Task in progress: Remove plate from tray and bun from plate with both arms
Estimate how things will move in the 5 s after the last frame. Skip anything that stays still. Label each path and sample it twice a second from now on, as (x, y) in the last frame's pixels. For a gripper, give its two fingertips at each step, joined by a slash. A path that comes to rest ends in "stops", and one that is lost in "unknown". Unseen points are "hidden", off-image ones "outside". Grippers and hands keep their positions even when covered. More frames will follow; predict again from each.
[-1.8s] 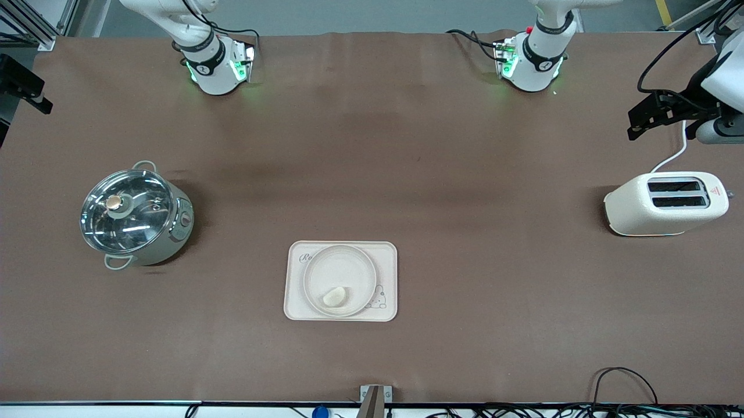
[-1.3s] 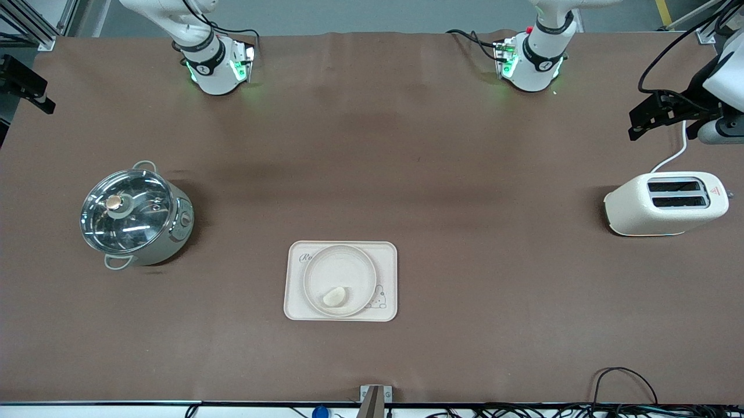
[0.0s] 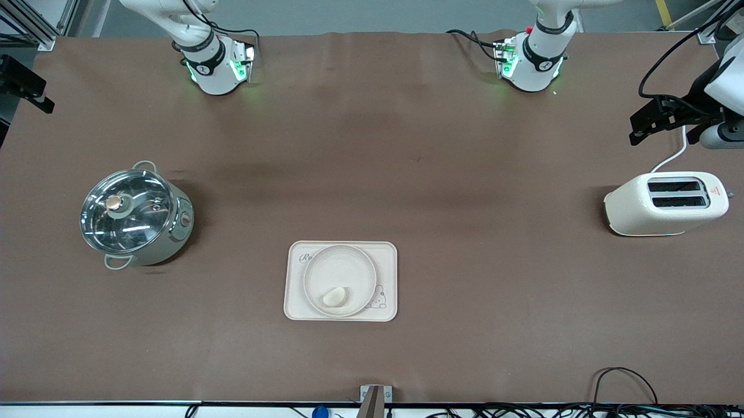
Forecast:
robot's left gripper: (634, 141)/(687, 140) (636, 141)/(689, 140) (635, 141)/(688, 140) (638, 143)/(692, 141) (631, 153)/(683, 151) (622, 155)/(674, 154) (622, 159)/(674, 159) (622, 163)/(674, 164) stops
robot's right gripper: outside/(51, 109) (3, 112)/(56, 111) (14, 110)/(65, 109) (24, 102)/(73, 101) (97, 153)/(135, 150) (198, 213)/(228, 216) (220, 231)/(245, 238) (272, 256)/(294, 265) (291, 268)/(310, 276) (303, 267)/(315, 271) (305, 271)/(306, 271)

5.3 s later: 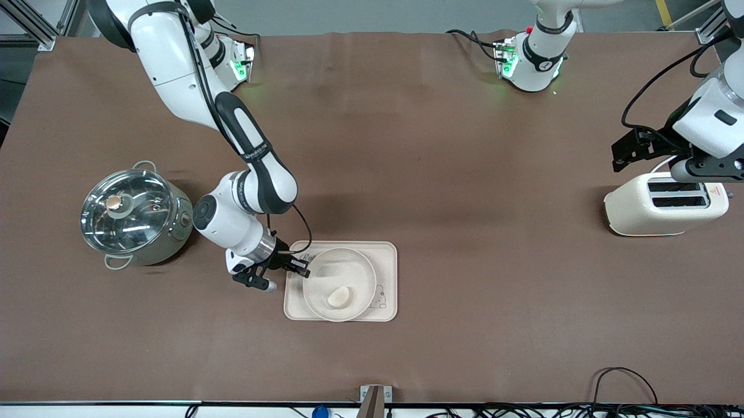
round cream plate: (339, 284) (345, 287) (348, 259) (347, 206) stops
small white bun: (339, 297) (338, 303) (343, 276) (345, 222) (344, 216) stops
robot's left gripper: (617, 167)/(669, 168) (617, 168)/(669, 168) (620, 168)/(672, 168) (622, 168)/(674, 168) (622, 169)/(674, 170) (623, 170)/(675, 170) (600, 175)/(651, 178) (487, 220)/(530, 229) (402, 225)/(439, 236) (342, 199)/(375, 210) (330, 196)/(357, 205)
robot's right gripper: (306, 275)/(307, 275) (311, 276)/(312, 277) (313, 251)/(314, 252) (315, 198)/(316, 198) (316, 193)/(317, 193) (311, 197)/(313, 198) (299, 202)/(318, 204) (229, 206)/(255, 206) (104, 177)/(141, 175) (23, 143)/(70, 143) (5, 129)/(55, 129)

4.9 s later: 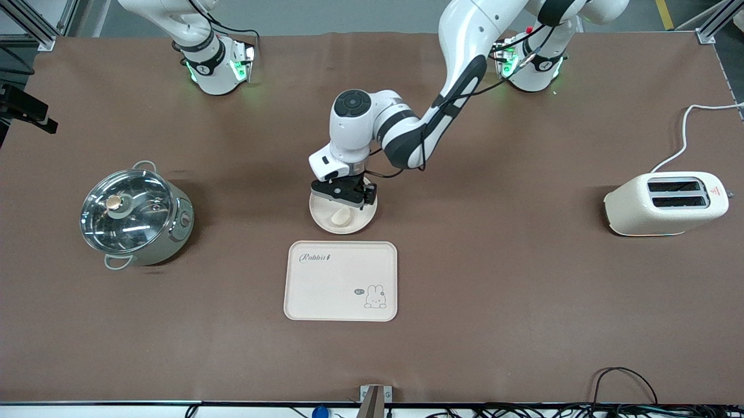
small white bun: (341, 216) (341, 216) (340, 216) (339, 217) (338, 217) hidden hidden hidden hidden hidden (492, 288)
robot's left gripper: (330, 197)/(358, 206) (330, 197)/(352, 206) (332, 213)/(353, 222) (334, 219)/(349, 226) (333, 219)/(336, 221) (361, 231)/(365, 232) (469, 273)/(472, 272) (500, 256)/(504, 255) (504, 255)/(510, 254) (493, 270)/(520, 264) (498, 281)/(532, 273)
robot's right gripper: (4, 129)/(54, 129) outside/(48, 121) outside/(43, 117) outside/(41, 117) outside/(48, 114) (2, 113)/(55, 110) (6, 114)/(59, 111) stops

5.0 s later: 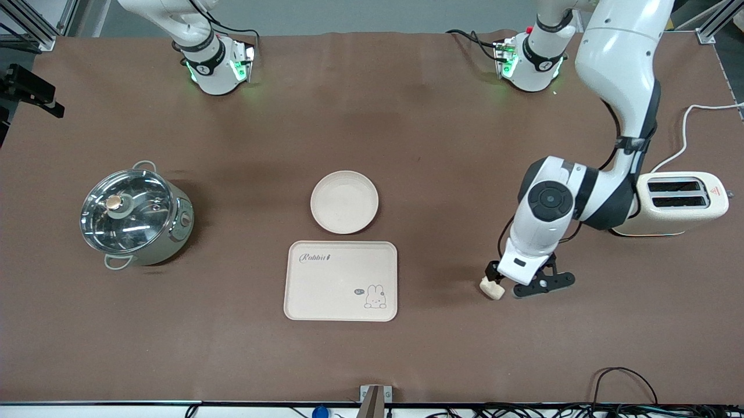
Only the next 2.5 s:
robot's left gripper: (498, 281)/(532, 273) (555, 282)/(600, 279) (616, 237)/(669, 237) (652, 156)/(707, 156) (639, 141)/(692, 141) (640, 137)/(693, 137)
robot's right gripper: (10, 116)/(61, 113) (22, 124)/(71, 120) (22, 130)/(71, 127) (1, 126)/(51, 125) stops

